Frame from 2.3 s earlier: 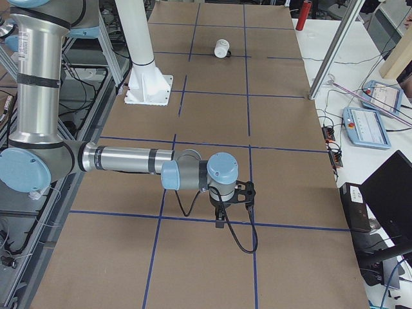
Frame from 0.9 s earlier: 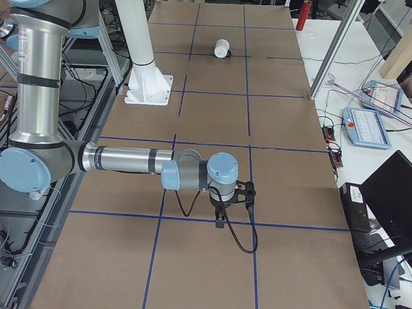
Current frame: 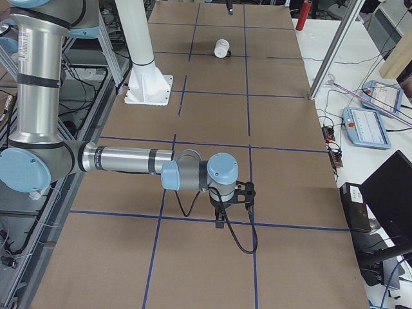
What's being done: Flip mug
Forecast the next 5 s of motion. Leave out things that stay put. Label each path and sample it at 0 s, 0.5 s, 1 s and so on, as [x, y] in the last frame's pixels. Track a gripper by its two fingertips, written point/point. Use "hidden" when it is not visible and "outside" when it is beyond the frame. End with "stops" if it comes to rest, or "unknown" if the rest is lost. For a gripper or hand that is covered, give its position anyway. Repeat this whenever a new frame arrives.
robot's left gripper: [229, 16]/[230, 18] [227, 27]/[229, 25] [230, 33]/[232, 29] [228, 39]/[229, 35] [226, 40]/[227, 35] [225, 45]/[227, 39] [224, 48]/[226, 43] [221, 49]/[223, 43] [219, 48]/[220, 42] [219, 47]/[220, 45] [220, 44]/[220, 44]

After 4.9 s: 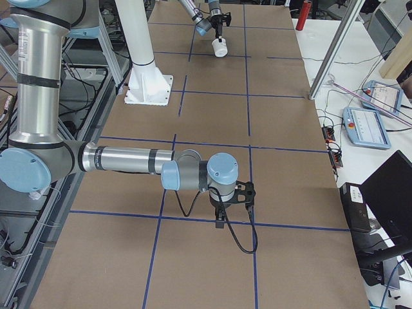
white mug: [220, 48] [223, 54] [226, 61] [229, 68] [228, 73] [227, 79] [226, 84] [224, 87] stops
robot's left gripper: [220, 45]/[220, 45] [221, 41]/[222, 41] [229, 49]/[229, 49] [232, 68]/[232, 68] [230, 80]/[231, 81] [230, 86]/[231, 86] [229, 89]/[230, 90] [228, 90]/[228, 91] [226, 91]/[228, 92] [224, 88]/[229, 93] [225, 72]/[234, 81]

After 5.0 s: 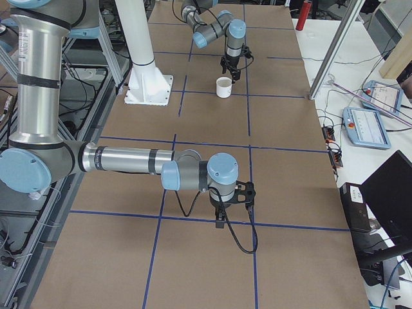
robot's left gripper: [226, 70]/[235, 79] [240, 38]/[247, 45] [258, 1]/[262, 9] outside outside outside outside outside outside outside outside

